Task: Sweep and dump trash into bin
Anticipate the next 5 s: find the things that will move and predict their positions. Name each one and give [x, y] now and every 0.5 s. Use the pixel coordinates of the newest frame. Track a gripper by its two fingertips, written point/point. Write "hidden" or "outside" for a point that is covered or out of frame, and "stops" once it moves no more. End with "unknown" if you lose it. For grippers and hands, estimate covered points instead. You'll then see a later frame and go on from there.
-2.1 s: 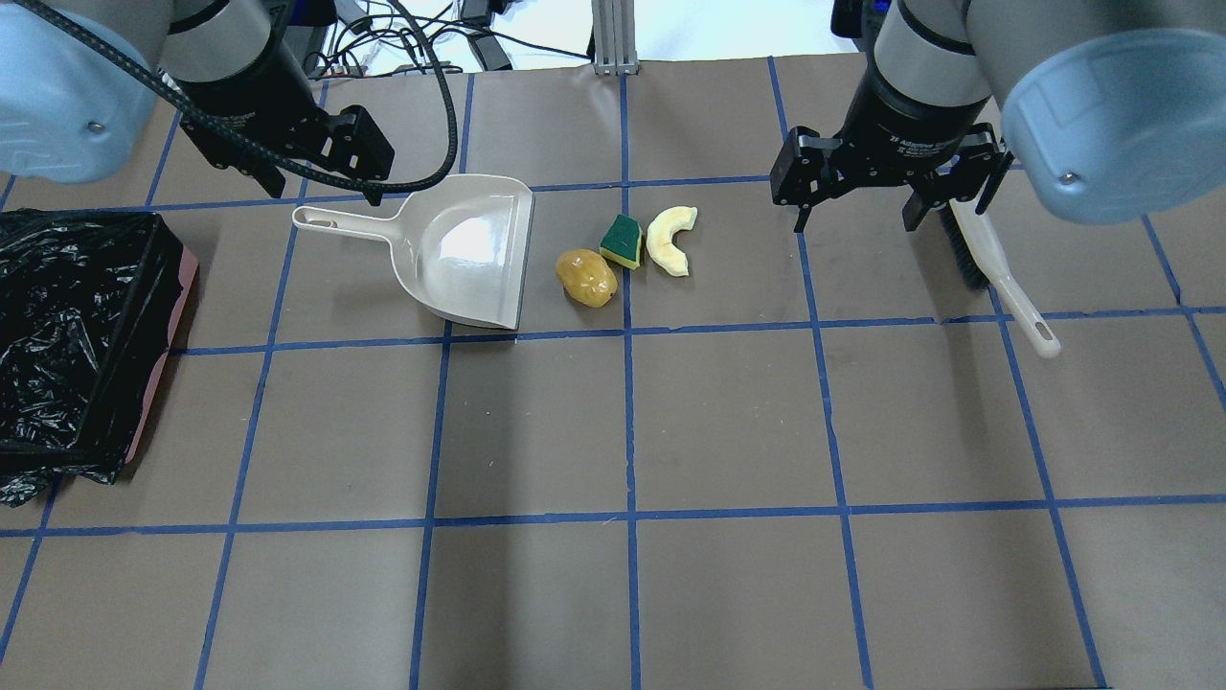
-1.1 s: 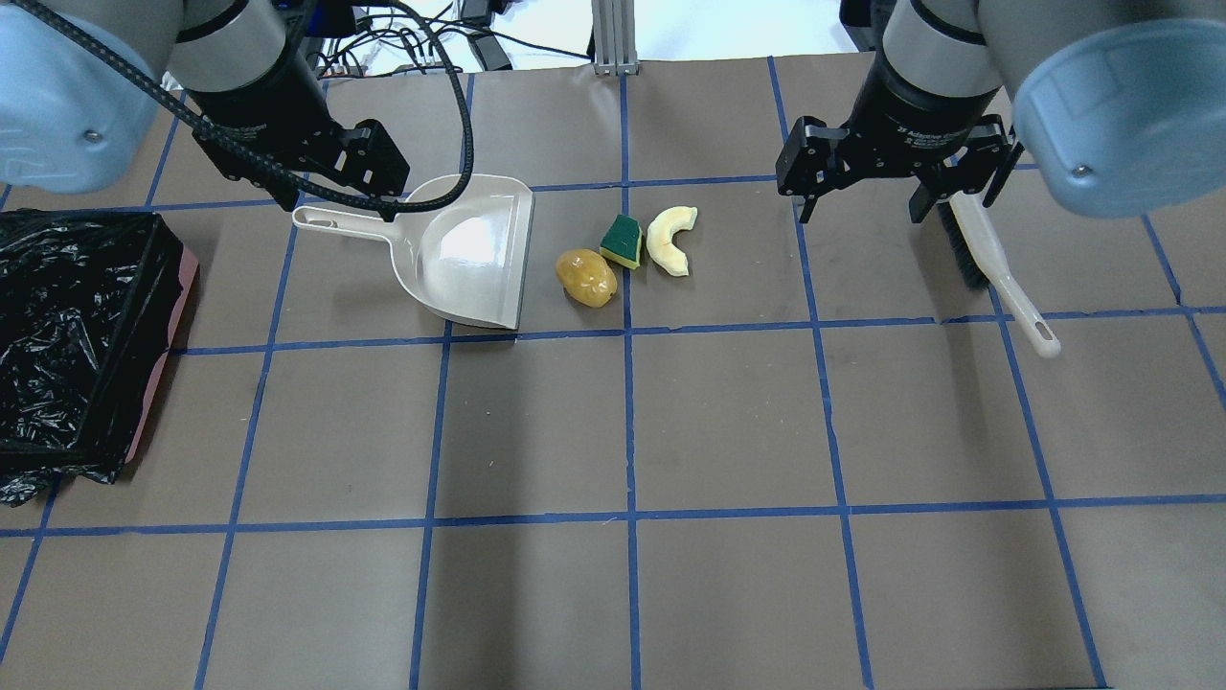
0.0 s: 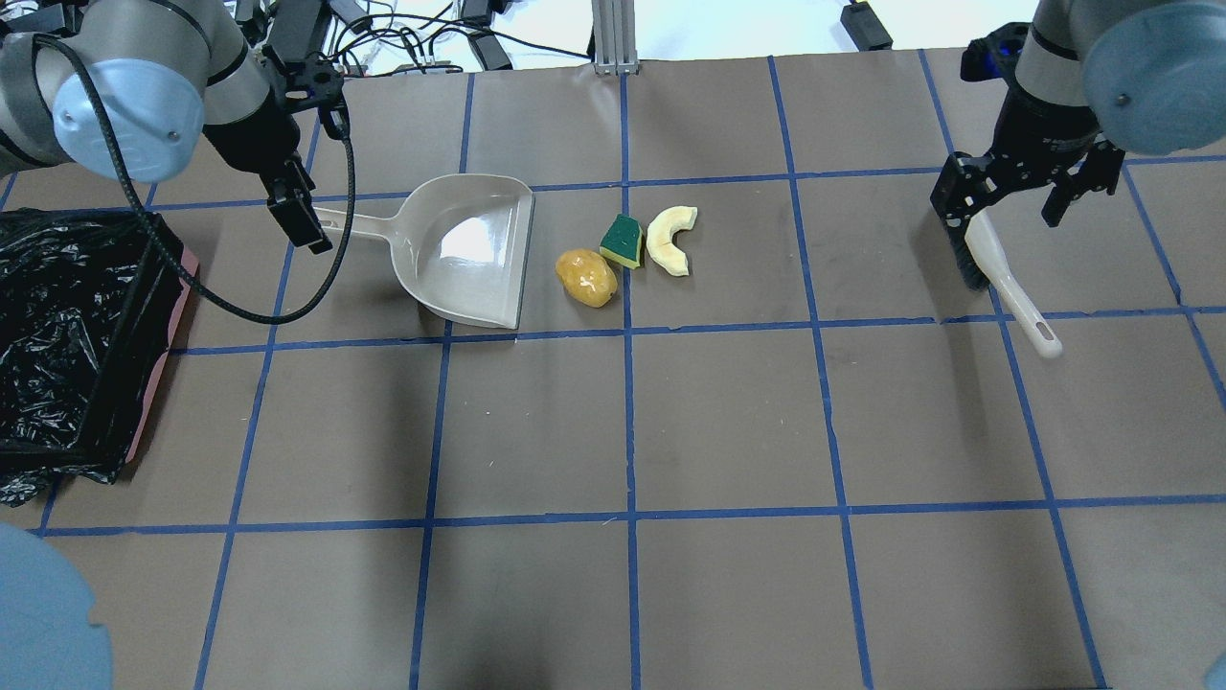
white hand brush with black bristles: [990, 261] [990, 261] [990, 261] [990, 261] [990, 261] [989, 260] [979, 257] [942, 250] [891, 247] [805, 258] [748, 268]
robot's left gripper: [310, 197]/[326, 251] [344, 173]/[344, 232] [366, 179]/[360, 236] [376, 201]/[370, 254] [381, 215]/[374, 266] [386, 223]/[380, 273] [396, 224]/[389, 272] [398, 235]/[394, 268] [397, 248]/[395, 259] stops
robot's right gripper: [955, 240]/[1043, 225] [992, 273]/[1064, 253] [996, 316]/[1059, 293] [997, 337]/[1057, 318] [999, 343]/[1056, 330] [1009, 344]/[1043, 337] [1028, 336]/[1048, 332] [997, 324]/[1020, 319] [903, 325]/[927, 321] [816, 345]/[839, 343] [763, 358]/[784, 357]

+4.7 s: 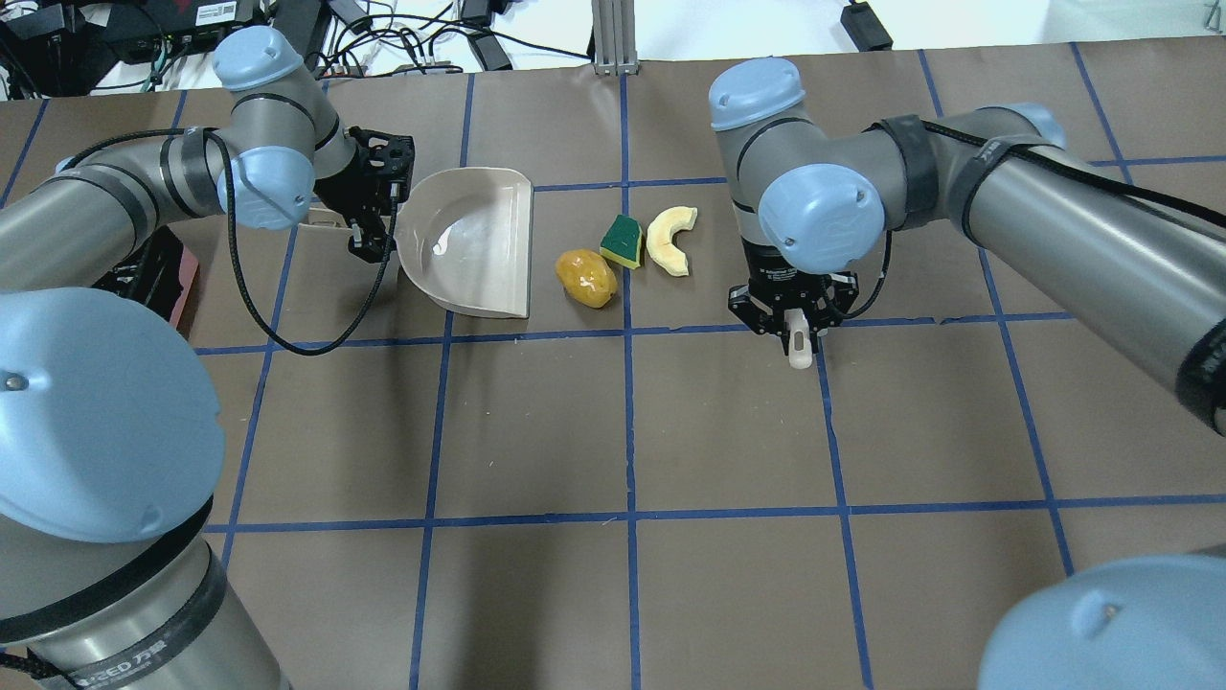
white hand brush with black bristles: [772, 264] [734, 270] [699, 264] [666, 259] [656, 259] [643, 263] [628, 269] [610, 277] [588, 282] [569, 281] [551, 279]
yellow-brown potato: [586, 278] [586, 278] [586, 278] [586, 278] [586, 278] [584, 277] [580, 276] [575, 279] [566, 284] [556, 287] [544, 289]
green and yellow sponge: [621, 241] [621, 241] [621, 241] [621, 241] [621, 241] [611, 240] [601, 239] [594, 238] hidden hidden hidden
robot's right gripper: [793, 351]/[815, 349] [748, 358]/[770, 357] [721, 350]/[741, 349] [689, 346]/[710, 345] [680, 346]/[700, 345] [668, 349]/[688, 348] [658, 355]/[678, 354] [636, 365]/[657, 365] [617, 373]/[637, 374] [592, 368]/[612, 371] [570, 366]/[590, 370]

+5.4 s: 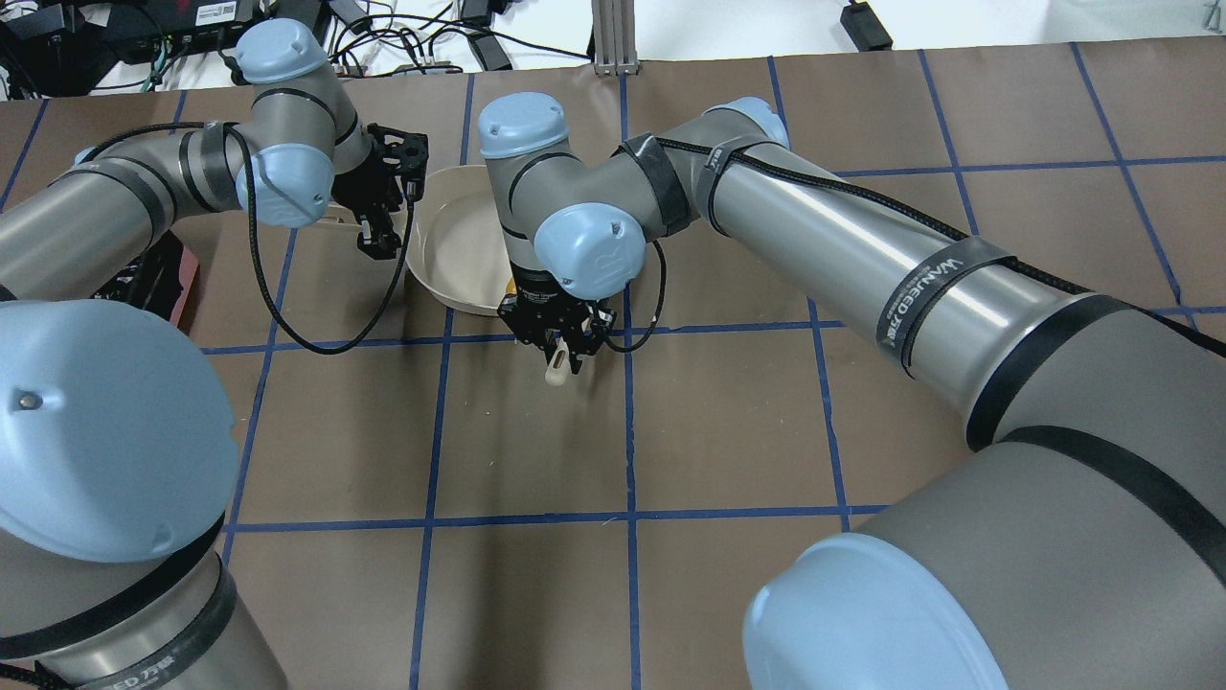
beige dustpan: [442, 238] [442, 238] [442, 238] [442, 238] [442, 237] [442, 236] [442, 234] [442, 232] [405, 215] [322, 193] [216, 196]
white hand brush with black bristles: [538, 276] [528, 271] [506, 270] [482, 270] [462, 270] [462, 265] [462, 260] [490, 251] [589, 226] [707, 213] [807, 222]
yellow-brown potato: [534, 288] [521, 284] hidden hidden hidden hidden hidden [460, 263] [427, 247] [347, 228] [232, 236]
green and yellow sponge: hidden hidden hidden hidden hidden hidden hidden [444, 217] [409, 204] [327, 185] [220, 184]
pale yellow curved scrap: hidden hidden hidden hidden hidden hidden hidden [487, 230] [453, 215] [376, 192] [275, 195]
robot's left gripper: [402, 247]/[402, 252] [402, 247]/[401, 252] [401, 246]/[401, 251] [401, 245]/[400, 250] [401, 245]/[401, 251] [403, 246]/[402, 251] [404, 241]/[404, 246] [406, 239]/[405, 245] [372, 227]/[372, 232] [292, 217]/[292, 222] [172, 207]/[170, 213]
robot's right gripper: [556, 366]/[576, 370] [538, 359]/[558, 364] [518, 353]/[537, 358] [489, 354]/[509, 358] [468, 354]/[488, 358] [447, 347]/[468, 351] [471, 348]/[492, 352] [519, 347]/[540, 349] [600, 328]/[622, 330] [702, 298]/[726, 299] [804, 313]/[828, 312]

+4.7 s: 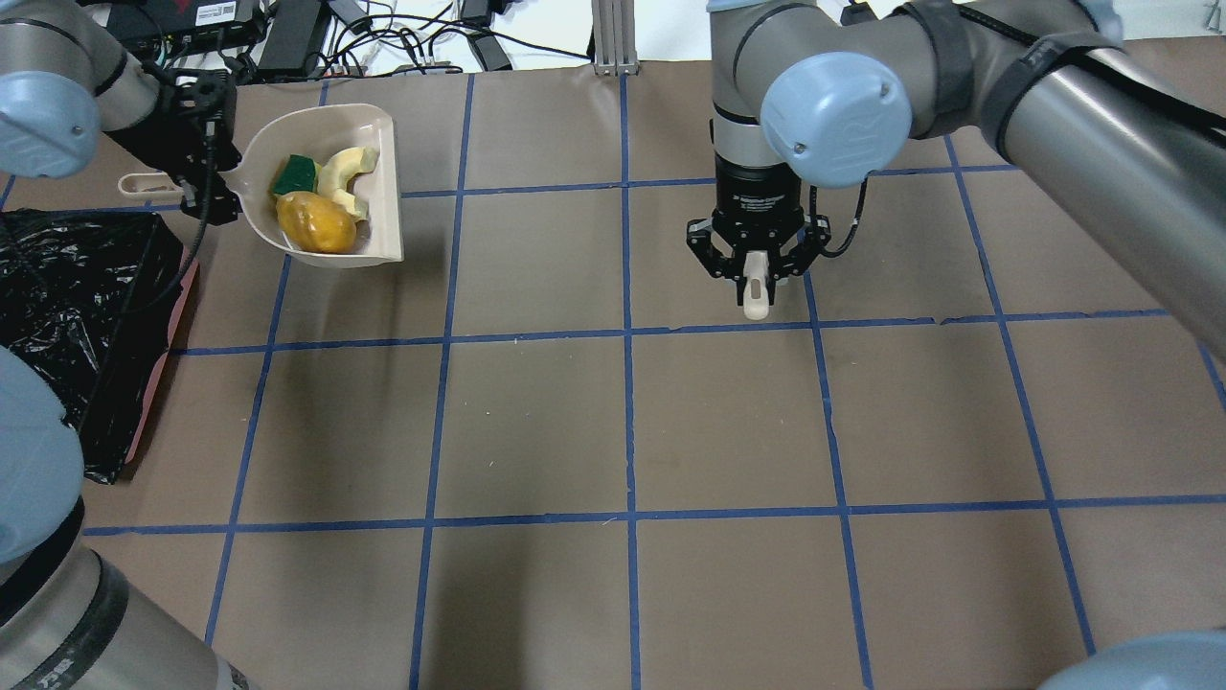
beige dustpan: [287, 186] [173, 202] [106, 244] [44, 290] [8, 317] [9, 320] [10, 321] [12, 318] [12, 310] [10, 295] [10, 295]
white hand brush with black bristles: [749, 211] [843, 228] [895, 229] [942, 227] [973, 227] [982, 230] [986, 235] [984, 242] stops
yellow-brown potato: [314, 222] [182, 245] hidden hidden hidden hidden hidden hidden hidden [90, 347] [82, 367]
green and yellow sponge: [293, 178] [175, 187] hidden hidden hidden hidden hidden hidden hidden [56, 293] [82, 326]
pale yellow curved scrap: [345, 184] [232, 201] [148, 243] [67, 288] [16, 315] [9, 317] [6, 316] [6, 313] [7, 305] [107, 301] [124, 298]
robot's left gripper: [252, 210]/[252, 216] [125, 213]/[123, 219] outside outside outside outside outside outside outside outside outside
robot's right gripper: [741, 301]/[766, 301] [844, 318]/[869, 317] [922, 309]/[945, 307] [962, 313]/[985, 311] [995, 308]/[1017, 307] [1008, 311]/[1030, 308] [1007, 318]/[1029, 316] stops

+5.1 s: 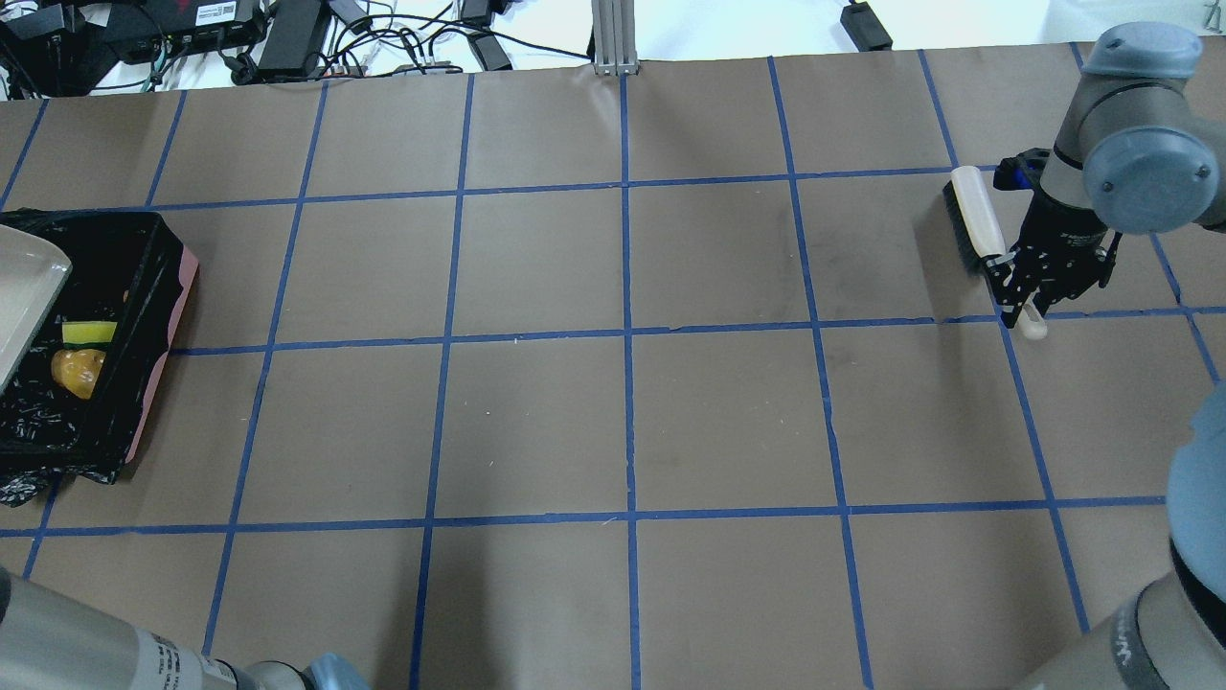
beige dustpan: [10, 295] [15, 270] [88, 232] [202, 187] [335, 196] [396, 219] [418, 223] [422, 227] [425, 234] stops
robot's left gripper: outside outside outside [145, 181]/[143, 188] [296, 210]/[295, 215] [363, 236]/[362, 241] [380, 226]/[379, 231] [381, 231]/[380, 236] [384, 233]/[381, 243] [384, 206]/[373, 252] [358, 166]/[350, 220]
robot's right gripper: [1007, 324]/[1029, 323] [1007, 325]/[1028, 323] [1005, 326]/[1029, 324] [985, 321]/[1054, 316] [993, 301]/[1068, 296] [1024, 242]/[1110, 235] [1052, 200]/[1150, 196] [965, 167]/[1068, 171] [878, 155]/[986, 162] [870, 155]/[978, 161] [869, 164]/[975, 163]

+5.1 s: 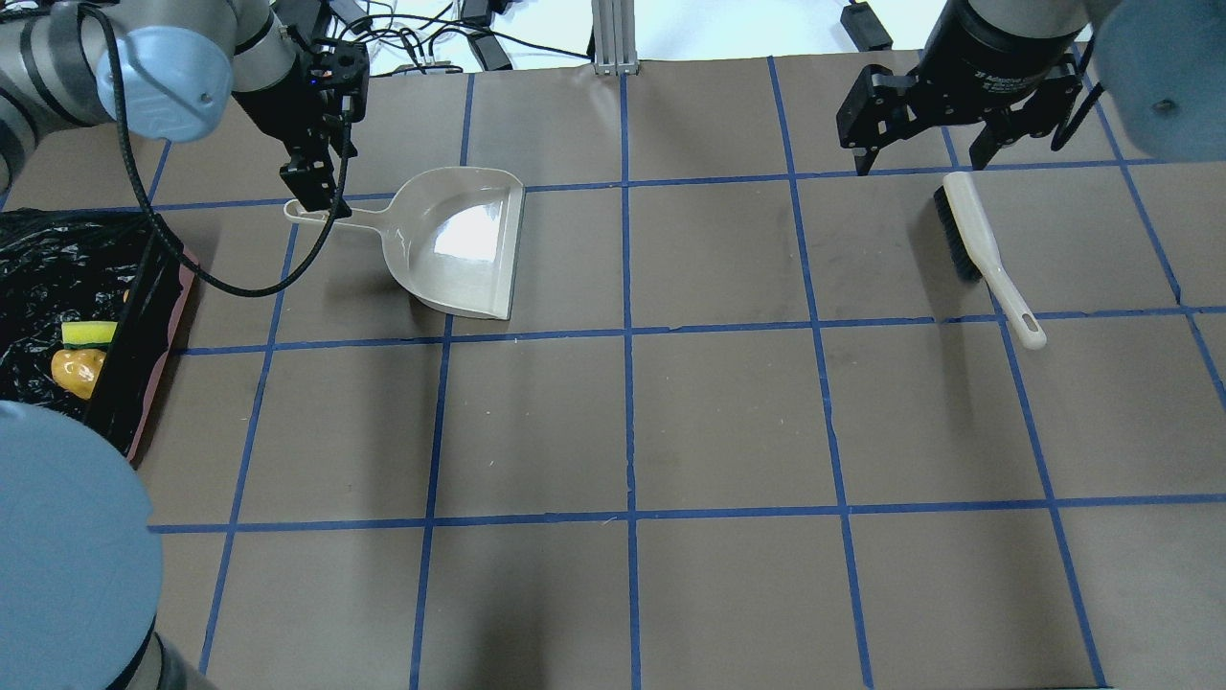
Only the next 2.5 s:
robot's left gripper: [352, 162]/[347, 217] [317, 145]/[352, 192] [276, 165]/[349, 181] [288, 190]/[380, 193] [296, 177]/[393, 179] [289, 160]/[388, 158]
robot's right gripper: [864, 167]/[969, 163] [841, 160]/[944, 154] stops

